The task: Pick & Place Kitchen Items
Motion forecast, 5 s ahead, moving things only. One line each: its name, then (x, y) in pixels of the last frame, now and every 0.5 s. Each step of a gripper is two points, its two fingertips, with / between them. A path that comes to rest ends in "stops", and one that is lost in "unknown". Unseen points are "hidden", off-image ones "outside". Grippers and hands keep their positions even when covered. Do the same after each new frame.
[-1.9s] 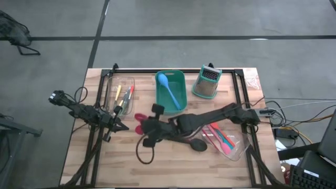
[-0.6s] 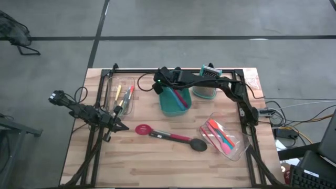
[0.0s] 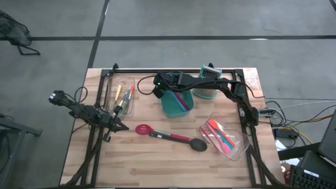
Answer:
black serving spoon: (181, 141) (181, 141) (181, 141) (181, 141) (182, 141) (182, 142) (183, 143) (176, 145) (163, 134) (160, 112) (165, 95)
robot's right gripper: (161, 83)/(164, 81) (152, 99)/(155, 93) (167, 137)/(167, 130) (177, 150)/(177, 144) (186, 150)/(187, 143) (187, 148)/(188, 143) (188, 146)/(188, 144) (183, 148)/(183, 146) (173, 137)/(174, 135) (169, 115)/(170, 114) (171, 91)/(173, 89)

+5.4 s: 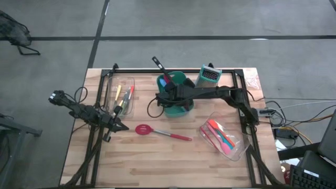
black serving spoon: (170, 82) (173, 89) (175, 90) stops
robot's right gripper: (177, 89)/(179, 88) (178, 94)/(179, 93) (176, 96)/(180, 92) (161, 105)/(165, 99) (147, 127)/(148, 121) (144, 129)/(145, 123) (143, 129)/(145, 123) (145, 127)/(147, 121) (145, 128)/(146, 125) (146, 127)/(146, 127) (141, 125)/(142, 124)

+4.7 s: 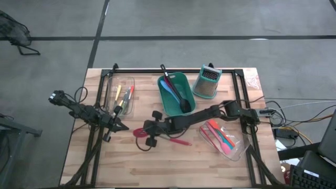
red slotted spoon: (160, 137) (160, 129) (164, 106) (166, 93) (167, 91) (169, 90) (171, 91) (171, 92) (172, 91) stops
robot's right gripper: (144, 128)/(144, 128) (144, 119)/(144, 118) (151, 92)/(151, 92) (155, 74)/(156, 74) (162, 77)/(163, 76) (162, 73)/(162, 73) (164, 76)/(164, 75) (165, 78)/(166, 77) (163, 81)/(166, 78) (162, 93)/(164, 89) (175, 104)/(175, 104)

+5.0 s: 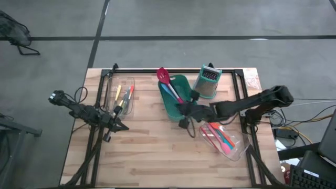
robot's left gripper: (128, 129)/(128, 129) (128, 129)/(128, 129) (128, 129)/(128, 129) (128, 129)/(128, 129) (128, 129)/(128, 129) (128, 129)/(128, 129) (128, 129)/(128, 129) (128, 129)/(128, 129) (128, 129)/(128, 129) (129, 128)/(128, 128) (134, 119)/(134, 119)
robot's right gripper: (175, 104)/(175, 104) (192, 107)/(192, 107) (196, 110)/(196, 110) (204, 119)/(204, 119) (209, 118)/(209, 118) (213, 112)/(213, 112) stops

